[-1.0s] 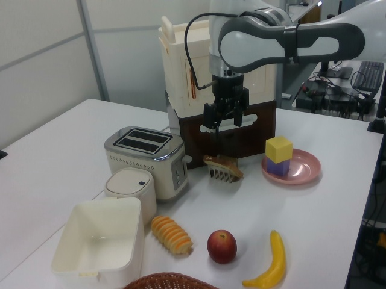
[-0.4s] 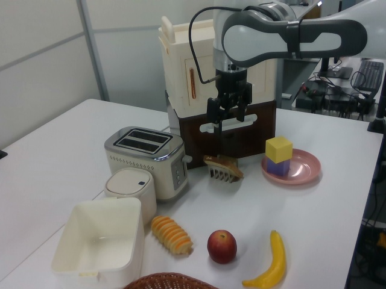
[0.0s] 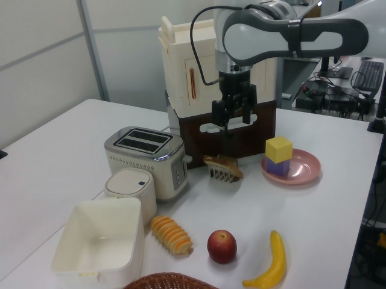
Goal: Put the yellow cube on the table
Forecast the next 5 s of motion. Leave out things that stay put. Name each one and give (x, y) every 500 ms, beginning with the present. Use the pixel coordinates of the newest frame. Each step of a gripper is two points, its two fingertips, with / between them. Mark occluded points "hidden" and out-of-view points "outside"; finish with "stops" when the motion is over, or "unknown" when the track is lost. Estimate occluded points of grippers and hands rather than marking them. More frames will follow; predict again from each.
yellow cube: (279, 149) (279, 149) (279, 149) (279, 149) (279, 149) (279, 149) (280, 148) (271, 149) (248, 164) (239, 182) (243, 210)
gripper: (245, 123)/(224, 136) (285, 128)/(262, 139) (287, 134)/(265, 142) (284, 135)/(261, 143) (291, 133)/(269, 139) (293, 141)/(270, 148) (288, 144)/(275, 150) (283, 136)/(269, 142) (253, 155)/(241, 164) (246, 176)/(235, 186) (242, 170)/(225, 186)

